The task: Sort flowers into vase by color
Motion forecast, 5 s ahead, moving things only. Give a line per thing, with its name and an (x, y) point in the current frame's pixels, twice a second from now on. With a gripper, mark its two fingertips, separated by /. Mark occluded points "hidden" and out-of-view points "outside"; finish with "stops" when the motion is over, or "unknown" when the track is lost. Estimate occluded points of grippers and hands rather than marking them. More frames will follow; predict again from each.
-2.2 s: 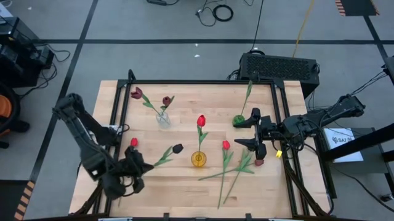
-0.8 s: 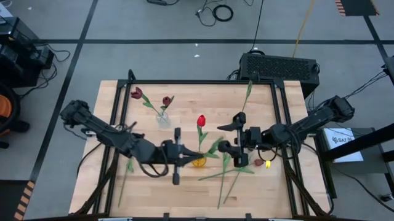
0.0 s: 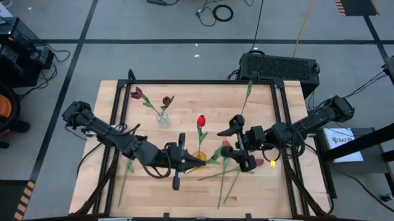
black tulip: (211, 159) (210, 163) (207, 165) (203, 163) (204, 157) (206, 153) (218, 146) (254, 113) (258, 97) (245, 98) (241, 98)
robot's left gripper: (206, 163)/(206, 163) (204, 168)/(204, 168) (204, 167)/(204, 167) (196, 171)/(196, 171) (199, 163)/(199, 163) (201, 157)/(201, 157) (199, 155)/(199, 165) (182, 146)/(184, 160) (182, 141)/(185, 154) stops
robot's right gripper: (221, 151)/(217, 135) (225, 155)/(220, 138) (213, 165)/(208, 148) (209, 168)/(204, 151) (203, 164)/(199, 148) (202, 159)/(200, 150) (203, 154)/(203, 153) (260, 108)/(260, 108) (245, 101)/(245, 101) (241, 98)/(242, 97) (237, 97)/(237, 97)

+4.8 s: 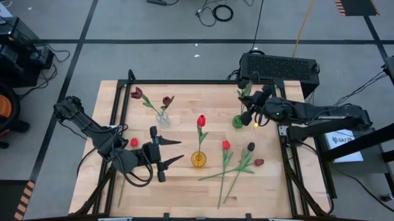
black tulip: (243, 96) (238, 100) (239, 101) (238, 101) (237, 101) (236, 102) (237, 102) (237, 102) (237, 102) (236, 98) (236, 96)
black tulip: (248, 94) (253, 95) (254, 95) (253, 95) (253, 95) (253, 95) (253, 95) (253, 95) (253, 95) (254, 97) (255, 98)
robot's right gripper: (238, 97)/(238, 97) (234, 99)/(235, 99) (235, 98)/(235, 98) (236, 99)/(237, 99) (237, 103)/(240, 100) (241, 112)/(247, 105) (250, 121)/(255, 117) (251, 120)/(252, 119) (247, 121)/(247, 121) (243, 120)/(243, 120) (241, 121)/(241, 121)

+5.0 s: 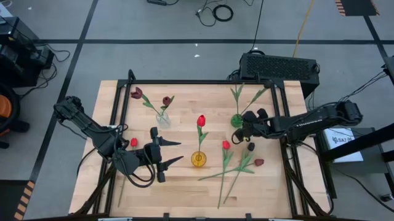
black tulip: (241, 168) (241, 168) (241, 168) (241, 168) (241, 168) (241, 168) (241, 168) (242, 167) (245, 166) (245, 154) (240, 135)
robot's left gripper: (181, 144)/(184, 156) (181, 144)/(183, 156) (181, 144)/(183, 157) (181, 144)/(183, 157) (181, 144)/(183, 156) (181, 147)/(182, 160) (181, 148)/(182, 161) (181, 149)/(182, 161) (181, 148)/(182, 160) (181, 148)/(182, 160) (192, 151)/(193, 164)
robot's right gripper: (241, 121)/(241, 121) (246, 119)/(246, 119) (241, 120)/(241, 120) (237, 119)/(237, 119) (243, 128)/(243, 128) (245, 153)/(245, 152) (247, 156)/(251, 155) (242, 158)/(247, 157) (241, 152)/(241, 152) (240, 142)/(240, 142) (242, 124)/(242, 124)

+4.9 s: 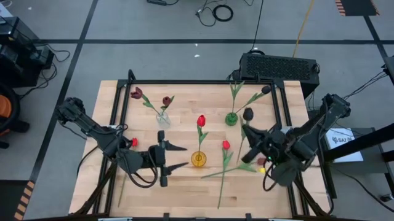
black tulip: (244, 132) (225, 145) (212, 151) (208, 154) (206, 157) (205, 162) (207, 165) (207, 166) (207, 166) (206, 164) (217, 162)
robot's left gripper: (188, 149)/(189, 162) (205, 155)/(205, 169) (207, 155)/(207, 169) (210, 159)/(209, 169) (208, 163)/(208, 163) (202, 163)/(202, 164) (201, 163)/(201, 164) (201, 166)/(201, 167) (201, 166)/(201, 167) (201, 166)/(201, 167) (198, 163)/(197, 173)
robot's right gripper: (244, 126)/(244, 126) (223, 141)/(223, 141) (210, 151)/(210, 151) (207, 153)/(207, 153) (206, 159)/(206, 154) (219, 167)/(220, 155) (214, 167)/(214, 154) (208, 175)/(207, 160) (200, 175)/(199, 165) (198, 167)/(198, 166) (211, 166)/(211, 166)

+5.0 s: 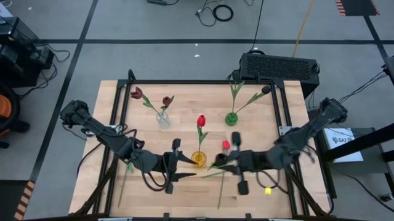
black tulip: (217, 162) (231, 130) (242, 113) (244, 111) (244, 110) (242, 111) (240, 112) (239, 111) (238, 112) (239, 114) (239, 115)
robot's right gripper: (211, 166)/(211, 166) (231, 131)/(231, 130) (238, 114)/(238, 113) (240, 111)/(240, 111) (240, 110)/(240, 110) (238, 111)/(238, 111) (238, 110)/(238, 110) (237, 111)/(237, 110) (234, 113)/(234, 112) (234, 112)/(236, 109) (237, 119)/(241, 109)

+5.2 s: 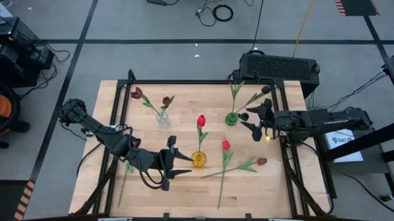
red tulip: (224, 169) (224, 169) (224, 169) (224, 169) (224, 169) (224, 169) (224, 169) (224, 168) (222, 166) (213, 166) (194, 174)
robot's left gripper: (193, 160)/(192, 170) (187, 165)/(186, 175) (172, 173)/(172, 182) (169, 172)/(170, 179) (168, 172)/(169, 180) (166, 175)/(167, 183) (166, 176)/(166, 183) (166, 175)/(167, 183) (171, 179)/(171, 188) (183, 169)/(183, 178) (186, 168)/(185, 178)
robot's right gripper: (240, 122)/(245, 110) (249, 132)/(254, 122) (247, 141)/(252, 131) (235, 163)/(241, 156) (223, 169)/(231, 163) (219, 171)/(229, 165) (222, 168)/(226, 167) (223, 168)/(224, 168) (229, 168)/(229, 168) (212, 169)/(213, 169) (196, 176)/(196, 175)

